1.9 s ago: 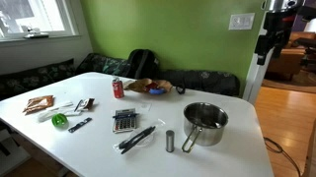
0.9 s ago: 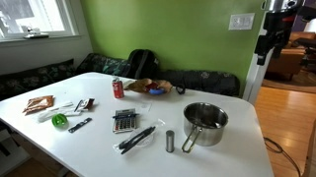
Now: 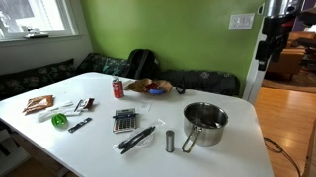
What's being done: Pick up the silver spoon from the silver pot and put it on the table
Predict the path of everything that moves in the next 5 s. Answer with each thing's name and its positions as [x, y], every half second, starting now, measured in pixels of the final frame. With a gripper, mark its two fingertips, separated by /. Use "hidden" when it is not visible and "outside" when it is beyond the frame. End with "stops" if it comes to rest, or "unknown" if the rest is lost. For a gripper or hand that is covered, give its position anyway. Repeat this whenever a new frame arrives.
silver spoon: [204, 124] [204, 124] [204, 124] [204, 124] [204, 124] [204, 124] [204, 124] [204, 124] [204, 124] [202, 123] [197, 118]
gripper: [274, 62]/[262, 70] [263, 86]/[261, 102] [253, 91]/[257, 106] [233, 88]/[235, 100] [219, 84]/[222, 97] [216, 86]/[218, 99] [212, 101]/[214, 114] [202, 113]/[208, 127] [194, 118]/[199, 129] [194, 125]/[195, 127] [189, 119]/[190, 121]

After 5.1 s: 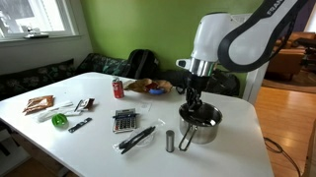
silver spoon: [195, 116] [187, 85] [196, 74] [209, 66] [220, 75] [222, 75] [232, 87] [234, 93] [226, 97] [222, 93] [222, 97]
gripper: [188, 114]/[188, 115] [184, 80]/[184, 81] [190, 61]/[189, 62] [208, 60]/[208, 61] [217, 70]/[217, 71] [217, 71]/[217, 72] [227, 85]/[228, 86] [228, 93]/[228, 94] [222, 96]/[222, 97] [220, 92]/[220, 93] [217, 95]/[217, 95]

